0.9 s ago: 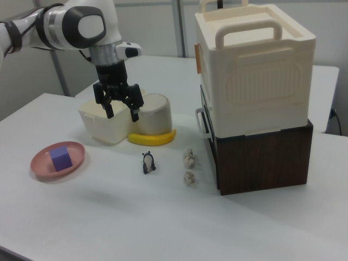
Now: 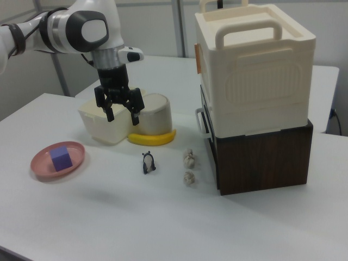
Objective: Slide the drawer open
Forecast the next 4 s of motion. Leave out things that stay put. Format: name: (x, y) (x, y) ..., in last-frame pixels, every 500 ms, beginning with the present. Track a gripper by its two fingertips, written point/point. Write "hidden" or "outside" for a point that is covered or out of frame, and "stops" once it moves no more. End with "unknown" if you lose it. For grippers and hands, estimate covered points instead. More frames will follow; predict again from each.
wooden drawer with white handle: (235, 125) (235, 125) (235, 125) (235, 125) (235, 125) (229, 125) (206, 129) (188, 132) (188, 132)
black robot gripper: (110, 121)/(136, 125) (128, 119)/(153, 119) (146, 117)/(170, 114) (162, 122)/(184, 118) (177, 129)/(196, 126) (183, 135)/(199, 131) (159, 134)/(174, 132) (135, 131)/(151, 131) (111, 119)/(134, 121)

